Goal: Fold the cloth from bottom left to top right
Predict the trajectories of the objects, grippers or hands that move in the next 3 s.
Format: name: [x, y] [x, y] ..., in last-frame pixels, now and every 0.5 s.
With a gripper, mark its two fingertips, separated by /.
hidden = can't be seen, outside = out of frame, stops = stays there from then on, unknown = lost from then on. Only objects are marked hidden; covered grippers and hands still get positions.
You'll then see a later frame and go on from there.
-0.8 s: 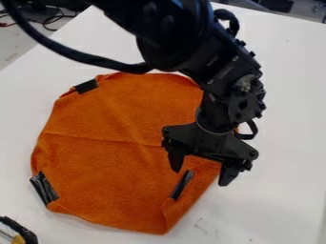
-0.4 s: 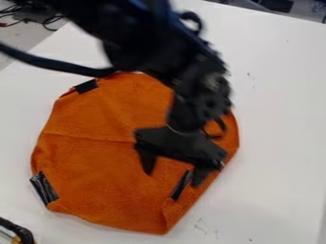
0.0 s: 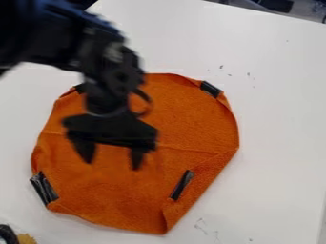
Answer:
orange cloth: [134, 151] [135, 151] [135, 149] [135, 147] [136, 145] [137, 144] [138, 142]
black robot gripper: [89, 163]/[135, 170] [34, 196]/[77, 198] [35, 195]/[65, 197] [37, 195]/[53, 196] [59, 176]/[71, 177] [86, 152]/[97, 154] [113, 128]/[124, 131]

